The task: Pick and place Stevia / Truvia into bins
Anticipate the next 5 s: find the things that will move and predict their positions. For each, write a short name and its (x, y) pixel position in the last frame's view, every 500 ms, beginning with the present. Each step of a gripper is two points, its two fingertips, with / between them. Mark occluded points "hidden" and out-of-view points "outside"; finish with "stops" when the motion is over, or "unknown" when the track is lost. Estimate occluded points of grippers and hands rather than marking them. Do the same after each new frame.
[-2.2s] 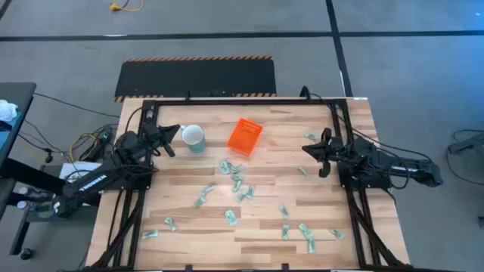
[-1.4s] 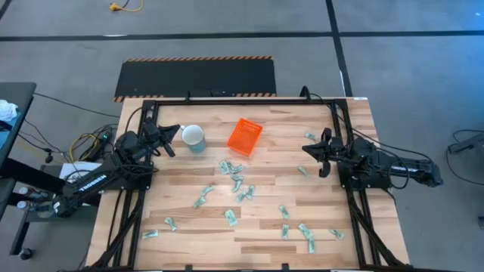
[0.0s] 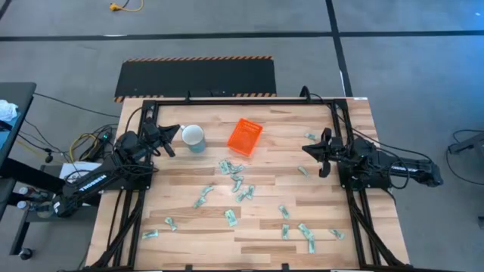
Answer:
orange plastic basket: (245, 137) (245, 137) (245, 137) (245, 137) (245, 137) (245, 137) (245, 137) (245, 137) (245, 137) (245, 131) (245, 127)
robot's left gripper: (180, 126)/(180, 126) (180, 125)/(180, 125) (178, 122)/(178, 122) (177, 121)/(177, 121) (180, 125)/(180, 125) (181, 136)/(181, 136) (191, 142)/(191, 142) (229, 145)/(229, 150) (239, 150)/(237, 158) (241, 149)/(238, 157) (240, 142)/(238, 150)
robot's right gripper: (302, 148)/(302, 148) (302, 146)/(302, 146) (313, 134)/(313, 134) (311, 130)/(311, 130) (310, 124)/(310, 124) (313, 145)/(313, 145) (303, 151)/(303, 151) (302, 155)/(302, 155) stops

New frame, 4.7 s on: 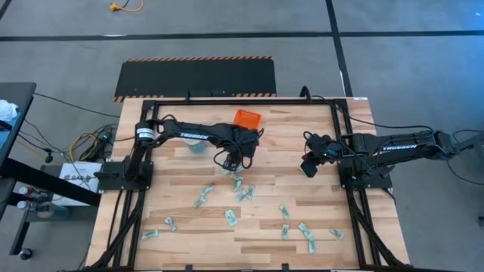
orange plastic basket: (245, 127) (246, 126) (247, 126) (247, 125) (250, 131) (261, 158) (264, 164) stops
robot's left gripper: (241, 148)/(239, 156) (243, 139)/(241, 147) (245, 136)/(243, 144) (245, 136)/(244, 143) (248, 146)/(248, 146) (260, 175)/(260, 175) (260, 179)/(260, 179) (259, 181)/(259, 181) (259, 180)/(258, 182) (252, 176)/(250, 183) (235, 173)/(233, 181)
robot's right gripper: (302, 158)/(302, 158) (302, 158)/(302, 158) (302, 158)/(302, 158) (302, 158)/(302, 158) (302, 158)/(302, 158) (305, 163)/(305, 163) (306, 170)/(306, 170) (306, 172)/(306, 172) (307, 173)/(307, 173) (307, 173)/(308, 173) (305, 171)/(310, 167)

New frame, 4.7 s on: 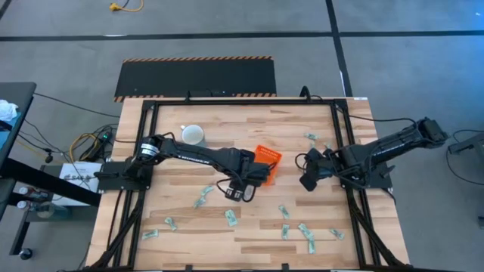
green sweetener packet: hidden hidden hidden hidden hidden (277, 170) (268, 169) stops
robot's left gripper: (243, 175)/(240, 183) (229, 168)/(228, 176) (219, 160)/(220, 168) (218, 167)/(219, 174) (219, 167)/(220, 175) (218, 168)/(218, 176) (218, 172)/(218, 179) (208, 182)/(210, 188) (206, 185)/(207, 192) (206, 185)/(207, 191) (215, 185)/(215, 186)
robot's right gripper: (306, 173)/(308, 170) (305, 169)/(310, 165) (305, 172)/(309, 168) (304, 176)/(308, 171) (302, 175)/(302, 174) (286, 173)/(286, 173) (271, 166)/(272, 163) (272, 167)/(274, 160) stops

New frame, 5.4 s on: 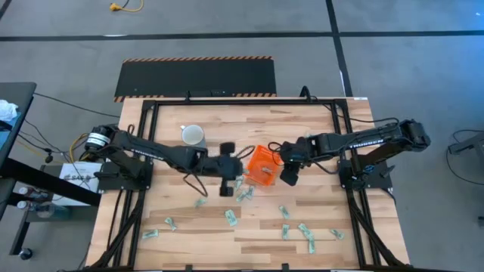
green sweetener packet: (244, 171) (259, 162) (259, 175) stops
robot's left gripper: (246, 169)/(246, 169) (259, 162)/(259, 163) (261, 162)/(260, 166) (243, 160)/(242, 167) (230, 165)/(229, 172) (229, 170)/(229, 177) (230, 172)/(229, 179) (228, 173)/(227, 180) (226, 173)/(226, 180) (227, 165)/(227, 172) (228, 160)/(228, 167)
robot's right gripper: (285, 168)/(288, 163) (305, 188)/(308, 183) (312, 207)/(315, 202) (308, 228)/(311, 224) (305, 229)/(308, 224) (306, 230)/(309, 225) (304, 232)/(309, 224) (304, 231)/(307, 225) (302, 234)/(306, 227) (305, 233)/(308, 228) (306, 220)/(306, 220)

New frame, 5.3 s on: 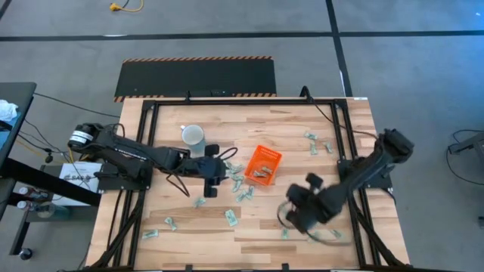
green sweetener packet: (288, 206) hidden (257, 168) stops
robot's left gripper: (229, 168)/(229, 175) (222, 162)/(222, 168) (223, 159)/(223, 167) (225, 160)/(223, 170) (227, 162)/(225, 172) (223, 164)/(222, 172) (221, 169)/(221, 169) (224, 170)/(224, 170) (224, 170)/(222, 174) (224, 167)/(219, 176) (221, 175)/(220, 178)
robot's right gripper: (293, 194)/(293, 194) (269, 167)/(270, 166) (267, 166)/(269, 160) (288, 168)/(291, 162) (296, 180)/(299, 174) stops

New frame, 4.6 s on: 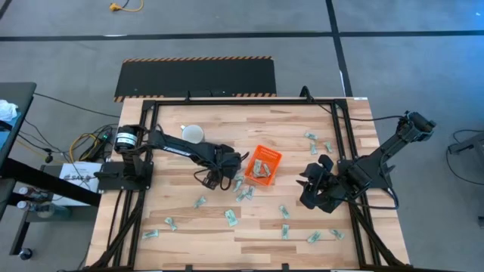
green sweetener packet: (314, 237) (314, 237) (314, 237) (314, 237) (314, 237) (314, 237) (314, 237) hidden hidden hidden (289, 191)
robot's left gripper: (224, 168)/(220, 177) (221, 175)/(220, 178) (226, 173)/(226, 173) (264, 165)/(264, 165) (265, 166)/(264, 168) (258, 160)/(256, 168) (246, 161)/(245, 169) (246, 161)/(245, 168) (242, 156)/(241, 164) (232, 153)/(232, 161) (221, 157)/(221, 165)
robot's right gripper: (297, 181)/(300, 175) (297, 181)/(300, 175) (297, 181)/(300, 175) (302, 190)/(304, 184) (312, 205)/(315, 199) (323, 237)/(324, 230) (319, 241)/(320, 235) (318, 238)/(318, 232) (317, 234)/(317, 232) (315, 224)/(315, 224) (293, 186)/(293, 186)

